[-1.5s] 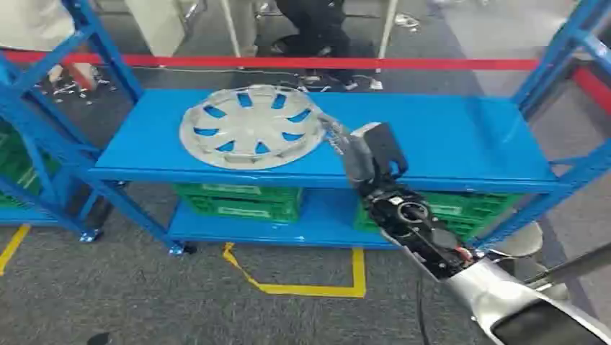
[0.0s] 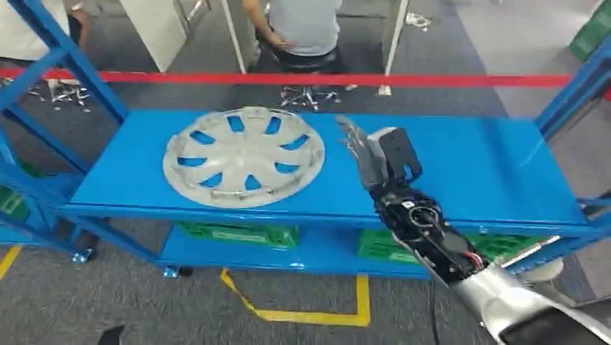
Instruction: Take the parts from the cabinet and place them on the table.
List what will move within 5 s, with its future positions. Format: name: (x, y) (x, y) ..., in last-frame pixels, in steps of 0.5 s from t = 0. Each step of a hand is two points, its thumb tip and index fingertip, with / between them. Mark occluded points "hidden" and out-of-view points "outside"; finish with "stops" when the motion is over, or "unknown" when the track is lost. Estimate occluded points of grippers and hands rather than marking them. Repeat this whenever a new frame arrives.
silver plastic hubcap: (244, 157) (243, 156) (241, 155) (277, 153) (315, 153) (343, 155) (369, 159) stops
right robot hand: (353, 152)/(337, 117) (348, 152)/(331, 119) (343, 152)/(325, 121) (343, 155)/(323, 123) (353, 156)/(334, 123) (377, 152)/(363, 119) (419, 166)/(412, 135) (426, 186)/(447, 146) (424, 193)/(438, 147) (395, 190)/(407, 143) (365, 196)/(367, 150)

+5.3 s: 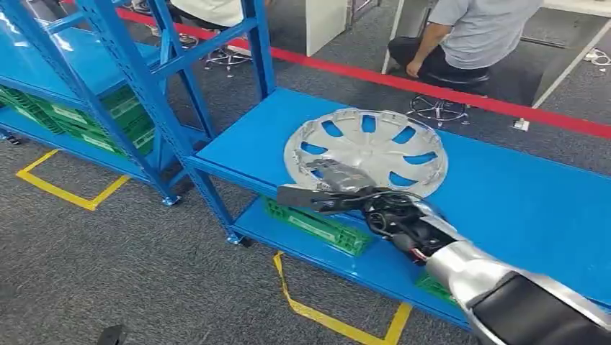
silver plastic hubcap: (367, 158) (367, 158) (367, 158) (372, 156) (382, 152) (386, 151) (386, 151) (386, 151) (387, 151) (402, 155) (421, 161)
right robot hand: (307, 202)/(306, 164) (308, 210)/(304, 175) (309, 210)/(304, 178) (316, 205)/(318, 174) (345, 196)/(358, 158) (362, 193)/(379, 151) (370, 199)/(386, 157) (372, 201)/(387, 161) (371, 198)/(380, 170) stops

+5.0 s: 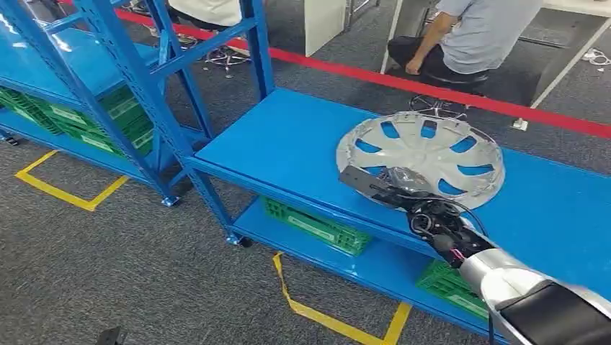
silver plastic hubcap: (421, 161) (424, 162) (393, 139) (363, 120) (354, 112) (297, 119) (250, 119) (241, 131) (153, 190) (123, 226) (138, 216)
right robot hand: (372, 197)/(378, 174) (375, 194)/(383, 173) (368, 168)/(380, 143) (355, 158)/(374, 132) (349, 158)/(366, 130) (313, 164)/(339, 143) (350, 200)/(358, 159) (330, 208)/(338, 176) (264, 244)/(267, 209) (227, 271)/(232, 234) (231, 261)/(237, 227)

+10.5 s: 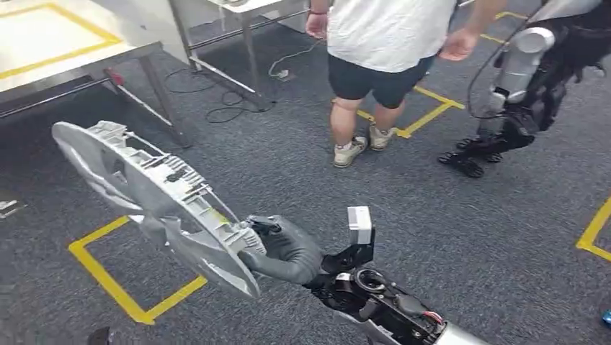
silver plastic hubcap: (157, 208) (158, 208) (172, 206) (174, 205) (180, 206) (176, 211) (169, 215) (185, 212) (172, 212) (194, 211) (174, 212)
right robot hand: (240, 255)/(248, 222) (238, 255)/(247, 222) (246, 254)/(255, 223) (245, 255)/(253, 223) (252, 253)/(260, 223) (250, 253)/(258, 224) (245, 254)/(253, 225) (260, 254)/(266, 224) (249, 251)/(257, 222) (264, 252)/(273, 223) (251, 252)/(259, 223)

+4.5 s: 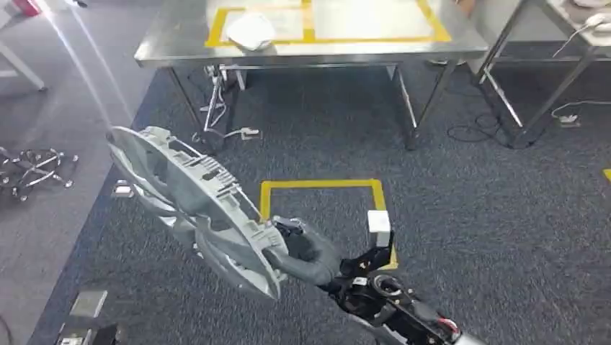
silver plastic hubcap: (194, 211) (174, 212) (195, 205) (196, 205) (192, 205) (193, 205) (211, 203) (202, 206) (205, 205) (208, 202) (210, 201)
right robot hand: (264, 252)/(273, 223) (251, 252)/(259, 223) (265, 248)/(275, 221) (267, 247)/(276, 220) (266, 246)/(275, 219) (267, 246)/(276, 218) (279, 244)/(289, 218) (274, 246)/(283, 219) (276, 245)/(285, 218) (278, 243)/(286, 217) (279, 241)/(287, 216)

